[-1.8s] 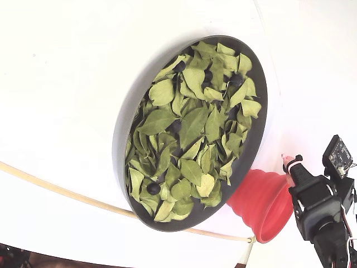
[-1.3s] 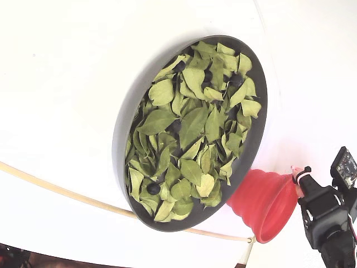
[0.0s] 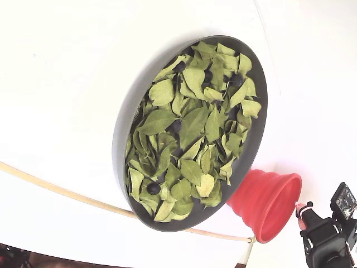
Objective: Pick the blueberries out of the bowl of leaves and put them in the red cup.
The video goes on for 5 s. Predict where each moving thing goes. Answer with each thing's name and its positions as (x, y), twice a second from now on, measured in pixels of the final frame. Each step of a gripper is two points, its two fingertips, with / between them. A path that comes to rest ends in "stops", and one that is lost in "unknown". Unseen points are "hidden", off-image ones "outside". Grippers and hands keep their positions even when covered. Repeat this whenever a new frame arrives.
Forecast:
gripper: (300, 214)/(299, 212) (300, 216)/(299, 210) (298, 218)/(297, 213) (303, 210)/(302, 205) (291, 208)/(289, 203) (279, 210)/(277, 204) (265, 212)/(263, 207) (247, 214)/(244, 209) (224, 223)/(220, 218) (211, 225)/(207, 220) (202, 218)/(198, 214)

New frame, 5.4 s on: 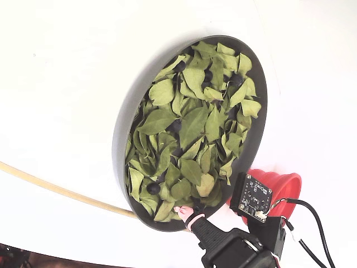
gripper: (191, 219)/(187, 214) (179, 218)/(175, 214) (173, 212)/(168, 207) (169, 205)/(163, 201) (167, 199)/(161, 193) (163, 195)/(157, 190) (162, 193)/(157, 188) (160, 194)/(158, 192) (163, 197)/(160, 195) (173, 197)/(171, 195) (187, 199)/(185, 197)

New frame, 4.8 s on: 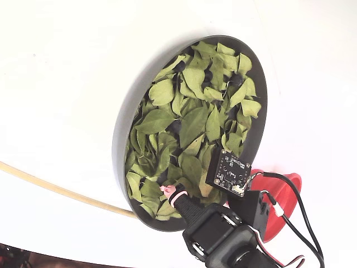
gripper: (182, 195)/(180, 193) (198, 201)/(196, 199) (214, 202)/(212, 200) (227, 207)/(226, 205) (252, 204)/(250, 202) (269, 207)/(268, 205) (280, 212)/(279, 209) (297, 216)/(296, 214) (298, 221)/(298, 218) (296, 219)/(294, 212) (292, 209)/(290, 202)

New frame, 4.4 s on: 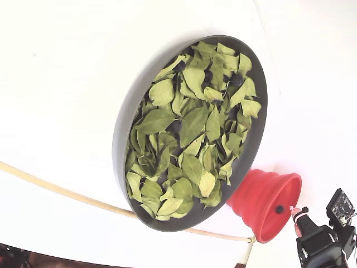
gripper: (296, 219)/(294, 213) (293, 212)/(291, 205) (290, 196)/(287, 190) (290, 183)/(288, 177) (278, 176)/(275, 170) (268, 166)/(264, 160) (249, 162)/(245, 156) (230, 161)/(226, 157) (213, 161)/(208, 156) (197, 159)/(191, 155) (192, 149)/(186, 145)

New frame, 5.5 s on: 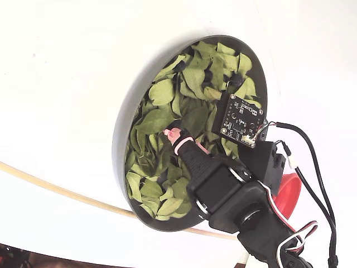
dark blueberry: (179, 66) (179, 66) (179, 65) (180, 64) (180, 63) (181, 62) (182, 61) (187, 58) (190, 57) stops
gripper: (189, 139)/(183, 135) (190, 137)/(184, 133) (189, 135)/(183, 130) (186, 132)/(179, 126) (184, 131)/(177, 124) (181, 129)/(174, 122) (180, 129)/(176, 126) (173, 130)/(167, 125) (167, 135)/(162, 132) (166, 143)/(160, 138) (160, 150)/(153, 145)

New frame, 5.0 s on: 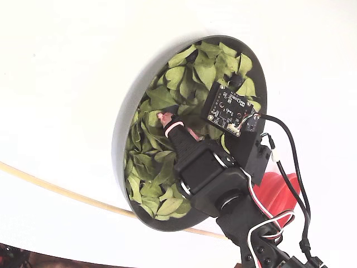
gripper: (160, 150)/(153, 145) (162, 149)/(154, 144) (160, 152)/(155, 149) (159, 154)/(155, 152) (164, 154)/(160, 152) (169, 154)/(166, 152) (183, 148)/(180, 146) (205, 148)/(203, 146) (232, 153)/(230, 151) (252, 166)/(250, 164) (259, 180)/(258, 178)

